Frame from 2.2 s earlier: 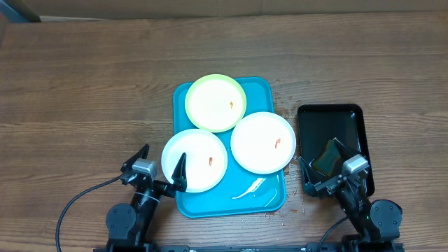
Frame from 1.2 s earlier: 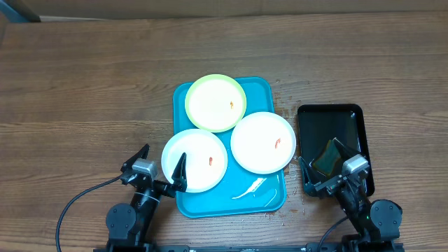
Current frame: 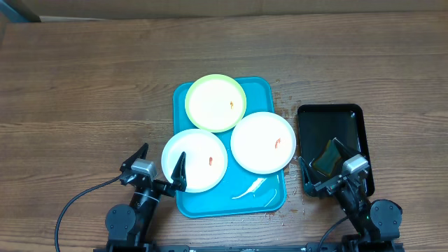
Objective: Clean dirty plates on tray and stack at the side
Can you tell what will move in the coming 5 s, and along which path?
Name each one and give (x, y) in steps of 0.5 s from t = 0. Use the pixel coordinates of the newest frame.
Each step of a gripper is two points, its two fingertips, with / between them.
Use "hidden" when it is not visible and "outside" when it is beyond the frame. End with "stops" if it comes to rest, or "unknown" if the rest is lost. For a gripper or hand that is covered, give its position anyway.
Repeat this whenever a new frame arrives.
green and yellow sponge: (328, 158) (328, 158) (328, 158) (327, 159) (327, 160) (327, 162) (329, 162) (327, 157) (323, 150) (321, 151) (321, 156)
robot's left gripper: (149, 145)/(183, 153) (164, 143)/(196, 161) (163, 143)/(195, 161) (161, 124)/(195, 125) (187, 133)/(217, 133) (197, 141)/(227, 147) (196, 138)/(229, 145) (194, 137)/(228, 144) stops
robot's right gripper: (303, 156)/(335, 140) (303, 155)/(336, 138) (308, 152)/(338, 137) (308, 116)/(339, 115) (315, 133)/(346, 150) (330, 171)/(332, 172) (324, 155)/(346, 167) (335, 157)/(336, 157) (320, 131)/(339, 143) (322, 149)/(326, 152) (323, 141)/(337, 149)

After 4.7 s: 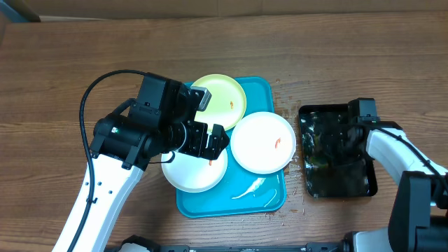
green and yellow sponge: (321, 153) (321, 157) (320, 160) (319, 159) (319, 160) (319, 161) (319, 161) (319, 161) (319, 161) (320, 163) (317, 169)
robot's left gripper: (193, 134)/(227, 141) (194, 132)/(228, 140) (197, 135)/(230, 141) (204, 140)/(238, 149) (198, 142)/(234, 145) (224, 145)/(243, 149) (234, 144)/(239, 145) (232, 144)/(243, 146) (220, 134)/(233, 136) (230, 142)/(231, 142) (233, 144)/(233, 144)
robot's right gripper: (324, 155)/(324, 156) (322, 141)/(336, 150) (321, 159)/(321, 159) (319, 147)/(330, 153) (321, 159)/(322, 159) (322, 159)/(322, 160) (322, 160)/(322, 160) (322, 160)/(322, 160) (322, 160)/(322, 160) (322, 160)/(322, 160) (327, 160)/(327, 160)

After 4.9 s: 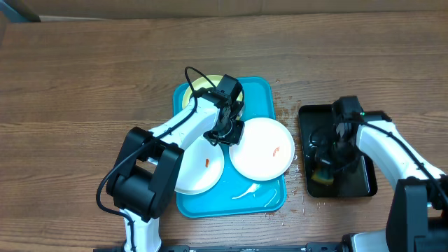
pale pink plate: (262, 149) (263, 149) (264, 150) (270, 150) (269, 152) (260, 148) (256, 148) (261, 142) (273, 133) (310, 113) (339, 97)
green and yellow sponge: (324, 172) (291, 159) (267, 151) (282, 155) (295, 155) (328, 147) (329, 155) (330, 153) (333, 149) stops
robot's left gripper: (233, 143)/(233, 143) (233, 145)/(234, 145) (234, 146)/(234, 146) (238, 148)/(238, 148) (239, 149)/(239, 149) (227, 147)/(227, 147) (224, 145)/(232, 145) (230, 153)/(230, 153) (245, 116)/(246, 116) (298, 94)/(298, 94) (309, 86)/(309, 86)
robot's right gripper: (327, 166)/(327, 166) (288, 144)/(288, 144) (269, 149)/(269, 149) (292, 152)/(292, 152) (307, 156)/(307, 156) (340, 141)/(340, 141) (332, 153)/(338, 157) (340, 135)/(348, 139) (354, 132)/(362, 140) (378, 141)/(384, 151) (378, 141)/(383, 151)

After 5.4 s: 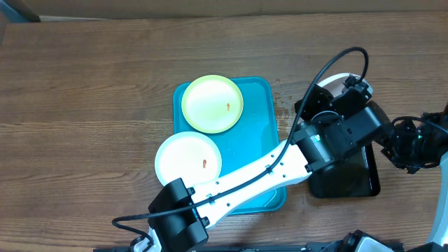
pale pink plate: (341, 97) (337, 100) (327, 107) (231, 100) (135, 92) (102, 139) (101, 149) stops
robot's left gripper: (314, 88)/(314, 88) (313, 87)/(314, 87) (313, 88)/(313, 89) (259, 100)/(259, 100) (98, 102)/(98, 102) (75, 157)/(76, 156) (97, 137)/(116, 124) (142, 159)/(160, 155) (150, 167)/(166, 166) (145, 166)/(157, 164) (173, 169)/(173, 169)
robot's right gripper: (378, 141)/(383, 151) (378, 141)/(383, 151) (378, 141)/(383, 151) (377, 142)/(383, 151) (372, 141)/(379, 149) (372, 139)/(379, 148) (372, 140)/(379, 149) (372, 140)/(379, 150) (372, 140)/(379, 150) (372, 141)/(379, 150) (367, 139)/(374, 147)

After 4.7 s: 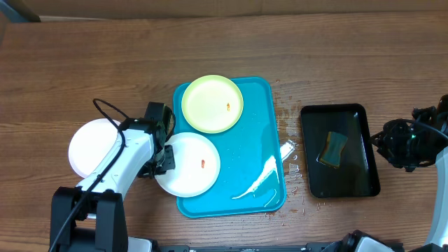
white plate: (187, 165) (199, 164) (212, 163) (224, 162) stops
green and yellow sponge: (333, 149) (333, 151) (332, 152) (331, 153) (330, 157) (329, 161) (330, 162) (329, 165) (333, 144) (335, 138) (335, 144)
robot's left gripper: (154, 172)/(157, 172) (187, 163)/(187, 163) (193, 158)/(193, 158) stops
robot's right gripper: (372, 141)/(379, 150) (352, 135)/(361, 142) (338, 145)/(345, 151) (334, 152)/(334, 152) (334, 146)/(344, 153) (330, 164)/(330, 164) (338, 142)/(352, 152) (341, 163)/(341, 164) (348, 136)/(351, 138) (338, 141)/(348, 148) (338, 138)/(344, 143)

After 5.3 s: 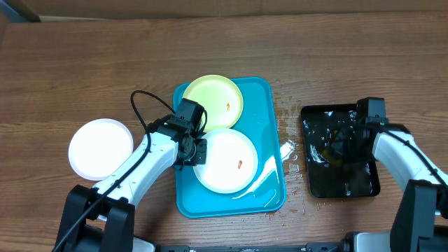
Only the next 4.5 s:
white plate: (225, 161) (227, 159) (230, 158) (230, 163) (233, 164) (234, 164) (231, 163) (229, 162) (239, 154) (292, 121)
green and yellow sponge: (335, 150) (309, 147) (255, 146) (235, 159) (247, 165) (263, 167) (291, 165) (318, 163) (332, 161) (335, 159)
robot's left gripper: (194, 158)/(194, 158) (196, 156)/(196, 156) (200, 154)/(200, 154) (199, 162)/(199, 162) (200, 162)/(200, 162) (203, 163)/(203, 163) (198, 162)/(198, 162) (193, 162)/(193, 162) (204, 151)/(204, 151) (259, 98)/(259, 99)
robot's right gripper: (341, 150)/(341, 150) (323, 141)/(323, 141) (251, 147)/(251, 147) (236, 161)/(236, 161) (258, 167)/(258, 167) (271, 165)/(271, 165) (298, 141)/(299, 141) (344, 146)/(344, 146) (339, 127)/(356, 145) (382, 124)/(396, 149)

